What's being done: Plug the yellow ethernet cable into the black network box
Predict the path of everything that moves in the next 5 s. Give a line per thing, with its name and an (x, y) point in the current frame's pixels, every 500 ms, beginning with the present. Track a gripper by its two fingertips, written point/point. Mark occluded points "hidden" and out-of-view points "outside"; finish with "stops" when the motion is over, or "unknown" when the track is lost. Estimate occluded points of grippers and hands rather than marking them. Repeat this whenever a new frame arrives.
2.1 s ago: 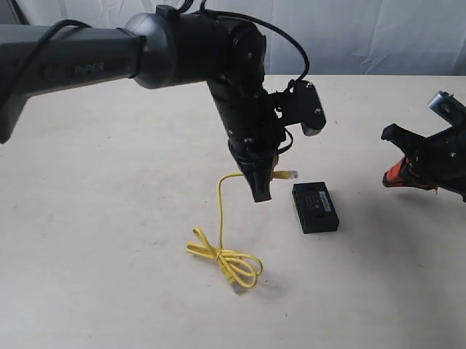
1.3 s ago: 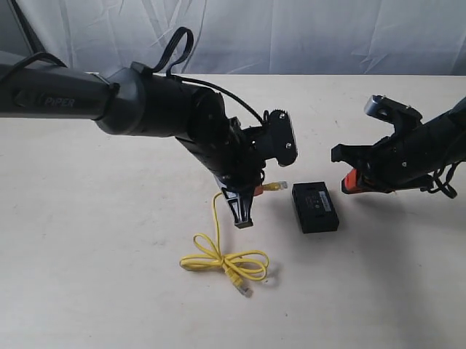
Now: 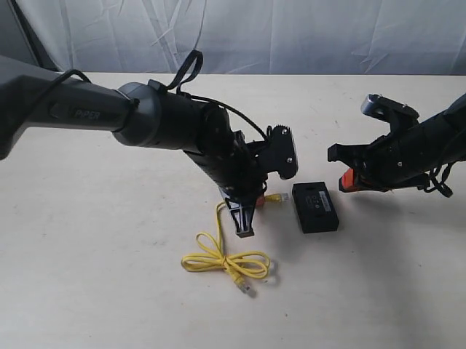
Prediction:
yellow ethernet cable: (229, 251) (233, 249) (233, 253) (229, 259) (227, 266) (225, 270) (226, 262) (229, 255) (230, 259) stops
robot's left gripper: (254, 197)/(255, 199) (265, 193)/(265, 195) (263, 196)/(264, 199) (256, 206)/(256, 208) (252, 212)/(252, 214) (261, 210)/(261, 212) (248, 202)/(249, 204) (255, 196)/(256, 198) (264, 200)/(264, 203) (264, 205)/(265, 208) (266, 202)/(267, 204)
robot's right gripper: (341, 189)/(341, 189) (342, 189)/(342, 189) (343, 191)/(343, 191) (342, 203)/(342, 203) (336, 191)/(336, 191) (335, 194)/(335, 194) (337, 189)/(337, 189) stops

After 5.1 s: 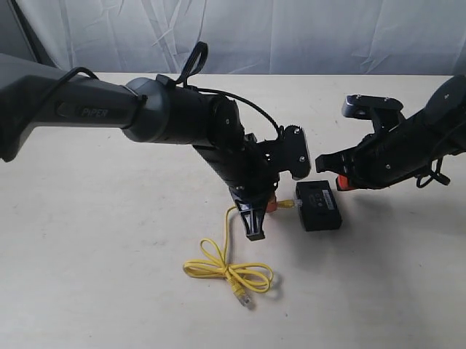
robot's left gripper: (266, 201)/(267, 204) (266, 201)/(267, 204) (267, 204)/(267, 206) (268, 203)/(269, 206) (270, 201)/(270, 203) (269, 202)/(270, 204) (270, 201)/(271, 203) (270, 201)/(270, 204) (273, 200)/(274, 203) (275, 198)/(275, 200) (277, 196)/(277, 198)
robot's right gripper: (340, 188)/(340, 188) (344, 196)/(344, 196) (342, 197)/(342, 197) (340, 197)/(340, 197) (339, 197)/(339, 197) (339, 197)/(339, 197) (334, 199)/(335, 199) (330, 198)/(330, 198) (331, 198)/(331, 198) (334, 188)/(334, 188) (350, 189)/(350, 189)

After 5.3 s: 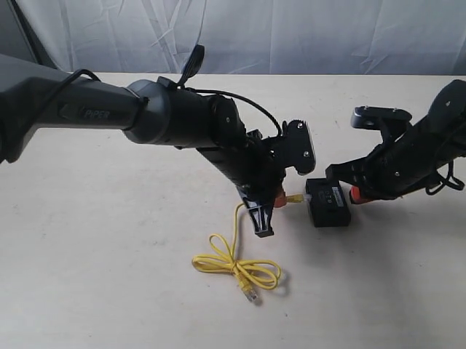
robot's right gripper: (354, 202)/(354, 202) (353, 206)/(353, 206) (351, 208)/(352, 208) (350, 206)/(350, 206) (349, 205)/(349, 205) (339, 204)/(339, 204) (335, 203)/(335, 203) (350, 194)/(350, 194) (343, 198)/(343, 198) (335, 193)/(335, 193) (334, 194)/(334, 194)

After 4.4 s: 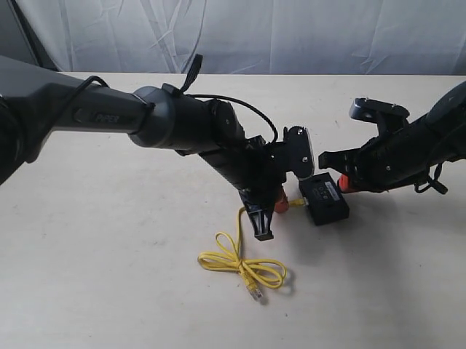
black network box: (324, 198) (323, 198) (320, 196) (314, 199) (312, 201) (315, 199) stops
robot's left gripper: (281, 202)/(281, 204) (280, 202)/(281, 204) (278, 202)/(278, 204) (267, 199)/(267, 202) (266, 199)/(266, 201) (270, 196)/(270, 198) (270, 190)/(271, 202) (271, 179)/(274, 206) (255, 171)/(255, 175) (231, 156)/(231, 156) (170, 139)/(170, 139)
robot's right gripper: (335, 193)/(336, 193) (334, 194)/(334, 194) (330, 192)/(330, 192) (322, 199)/(322, 199) (324, 201)/(324, 201) (343, 198)/(344, 198) (343, 198)/(343, 198) (343, 198)/(343, 198) (344, 198)/(344, 198) (346, 190)/(346, 190) (357, 197)/(358, 197)

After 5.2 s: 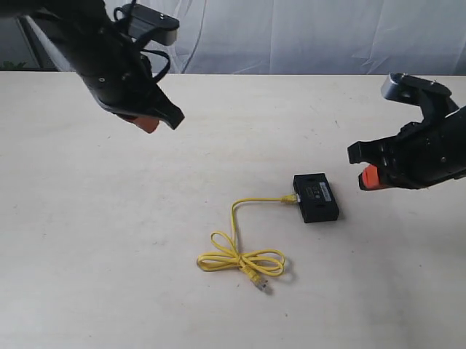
robot's left gripper: (146, 124)/(146, 124) (98, 122)/(99, 122) outside outside outside outside stops
robot's right gripper: (362, 188)/(362, 188) (380, 166)/(380, 166) (426, 148)/(426, 148) (465, 142)/(465, 141) outside outside outside outside (340, 30)/(340, 30) outside outside

